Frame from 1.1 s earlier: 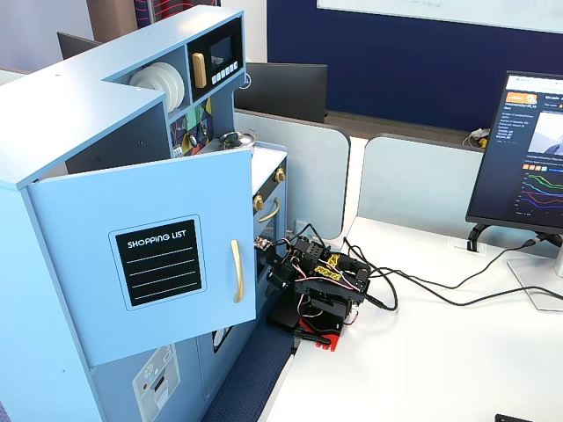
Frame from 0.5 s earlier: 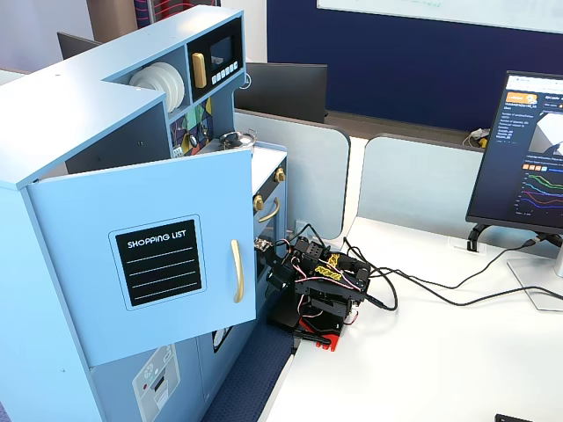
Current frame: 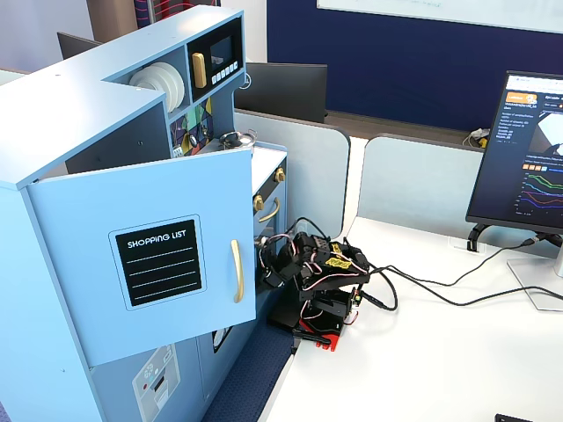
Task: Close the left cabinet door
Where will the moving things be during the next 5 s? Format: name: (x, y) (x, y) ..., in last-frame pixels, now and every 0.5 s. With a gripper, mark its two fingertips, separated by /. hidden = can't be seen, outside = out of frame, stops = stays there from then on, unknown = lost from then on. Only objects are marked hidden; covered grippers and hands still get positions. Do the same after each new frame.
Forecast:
light blue cabinet door with shopping list: (155, 252) (155, 252) (155, 252) (155, 252) (155, 252) (144, 244) (134, 236) (125, 230) (118, 228) stops
black robot gripper: (253, 291)/(258, 293) (245, 278)/(255, 280) (257, 280)/(268, 278) (274, 293)/(283, 303) (252, 318)/(260, 331) (218, 298)/(225, 310) (184, 277)/(189, 289) (160, 260)/(164, 272) (151, 249)/(155, 261) (182, 260)/(185, 269) (222, 276)/(225, 282)

